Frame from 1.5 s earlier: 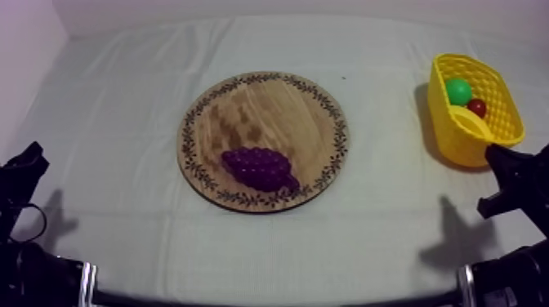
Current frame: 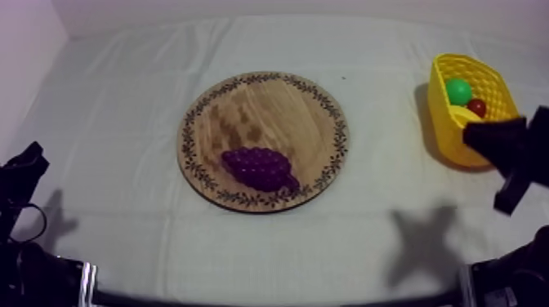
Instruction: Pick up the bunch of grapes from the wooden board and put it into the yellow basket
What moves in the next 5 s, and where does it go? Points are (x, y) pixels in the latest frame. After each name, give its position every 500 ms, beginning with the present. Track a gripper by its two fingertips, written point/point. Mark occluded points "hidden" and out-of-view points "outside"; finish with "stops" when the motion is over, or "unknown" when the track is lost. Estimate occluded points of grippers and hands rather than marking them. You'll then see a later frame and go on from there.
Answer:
purple bunch of grapes: (260, 169) (260, 169) (260, 169) (260, 169) (260, 169) (260, 169) (260, 169) (261, 169) (261, 155) (260, 76) (335, 35)
robot's right gripper: (471, 138)/(471, 138) (422, 55)/(422, 55) (313, 70)/(313, 70) (275, 100)/(284, 64) (273, 140)/(294, 73) (272, 186)/(289, 127) (263, 198)/(280, 143) (261, 183)/(274, 144) (260, 175)/(273, 139) (256, 101)/(273, 58) (308, 44)/(334, 8)

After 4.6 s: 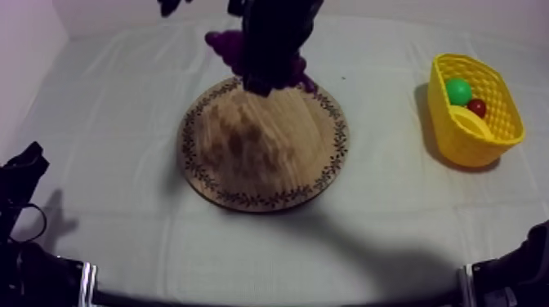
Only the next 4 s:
purple bunch of grapes: (260, 60) (354, 29) (455, 41) (501, 72) (491, 92) (477, 110) (466, 128) stops
robot's right gripper: (259, 86)/(277, 43) (331, 39)/(358, 7) (444, 48)/(473, 32) (495, 82)/(524, 75) (478, 94)/(507, 90) (467, 102)/(505, 99) (482, 90)/(519, 86) (523, 80)/(532, 79) (519, 116)/(519, 115)

